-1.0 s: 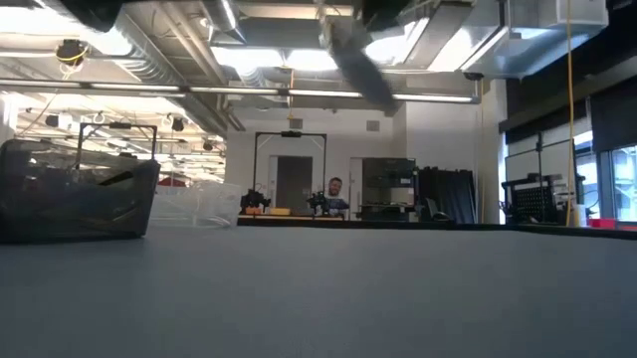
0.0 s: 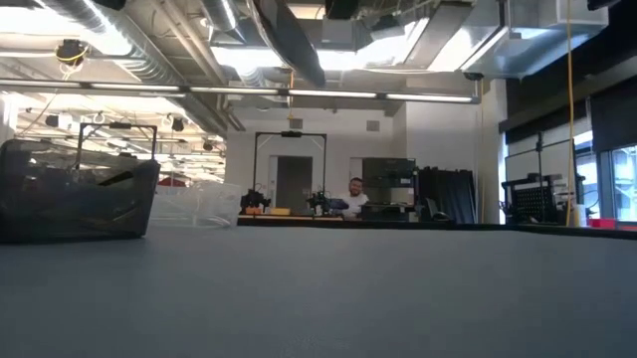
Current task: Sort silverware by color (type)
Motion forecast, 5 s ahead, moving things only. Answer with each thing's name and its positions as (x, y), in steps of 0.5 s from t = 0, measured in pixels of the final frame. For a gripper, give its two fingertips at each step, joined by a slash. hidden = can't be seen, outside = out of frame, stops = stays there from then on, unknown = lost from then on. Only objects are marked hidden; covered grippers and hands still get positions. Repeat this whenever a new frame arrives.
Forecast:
robot's left gripper: outside outside outside outside outside outside outside outside outside (184, 59)/(178, 49) (167, 97)/(162, 90)
robot's right gripper: outside outside outside outside outside outside outside (488, 32)/(486, 34) (485, 32)/(484, 33) (499, 40)/(498, 41) (504, 72)/(504, 72)

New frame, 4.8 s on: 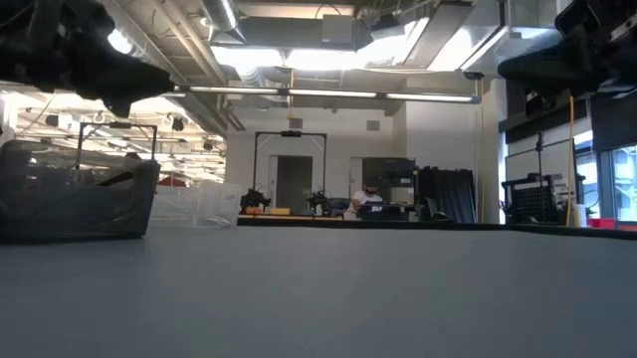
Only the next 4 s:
robot's left gripper: (174, 82)/(169, 75) (165, 95)/(159, 89) stops
robot's right gripper: (501, 67)/(500, 68) (499, 83)/(498, 83) (510, 87)/(510, 87) (528, 95)/(528, 95) stops

